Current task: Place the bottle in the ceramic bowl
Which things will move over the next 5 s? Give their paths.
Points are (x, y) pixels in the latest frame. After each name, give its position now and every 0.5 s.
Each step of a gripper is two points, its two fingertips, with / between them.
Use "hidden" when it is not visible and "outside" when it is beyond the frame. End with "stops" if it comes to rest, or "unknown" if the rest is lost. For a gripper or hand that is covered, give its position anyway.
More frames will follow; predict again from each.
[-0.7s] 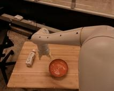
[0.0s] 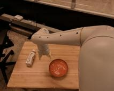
robot's right gripper: (40, 60)/(51, 59) (40, 60)/(51, 59) (40, 60)/(51, 59) (40, 60)/(51, 59) (39, 58)/(50, 57) (32, 54)/(43, 52) (27, 54)/(37, 52) (26, 56)/(36, 53) (26, 58)/(36, 56) (27, 59)/(36, 57) (28, 60)/(37, 58)

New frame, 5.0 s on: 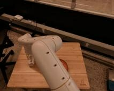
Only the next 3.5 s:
small white bottle: (32, 58) (34, 57) (36, 57) (41, 58) (49, 60) (56, 62) (58, 63) (58, 63)
robot's right gripper: (28, 60)/(37, 58) (32, 60)/(35, 59) (35, 58)/(35, 57) (43, 61)/(44, 61) (52, 64)/(53, 64) (55, 63)/(61, 64) (52, 61)/(64, 63) (52, 61)/(64, 63)

